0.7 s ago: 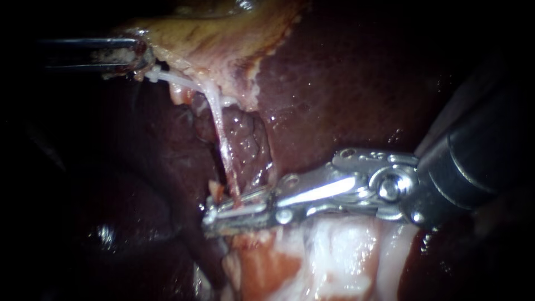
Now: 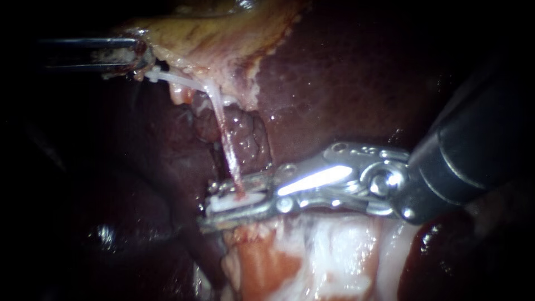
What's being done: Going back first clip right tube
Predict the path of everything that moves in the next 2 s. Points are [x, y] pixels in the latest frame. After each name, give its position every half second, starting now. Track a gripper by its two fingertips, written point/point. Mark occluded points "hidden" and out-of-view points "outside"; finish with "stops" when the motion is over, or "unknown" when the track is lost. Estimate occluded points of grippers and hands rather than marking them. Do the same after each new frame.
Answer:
white surgical clip: [236, 201] [237, 199] [238, 197] [241, 200] [248, 206]
yellow-green gallbladder: [219, 40] [219, 40] [219, 40] [225, 42] [241, 46]
left gripper: [145, 44]/[149, 63] [145, 44]/[149, 63] [145, 45]/[149, 63] [152, 50]/[156, 68] [170, 61]/[174, 79]
right gripper: [210, 186]/[201, 226] [222, 178]/[206, 224] [271, 155]/[254, 209] [322, 137]/[316, 193] [332, 140]/[327, 194]

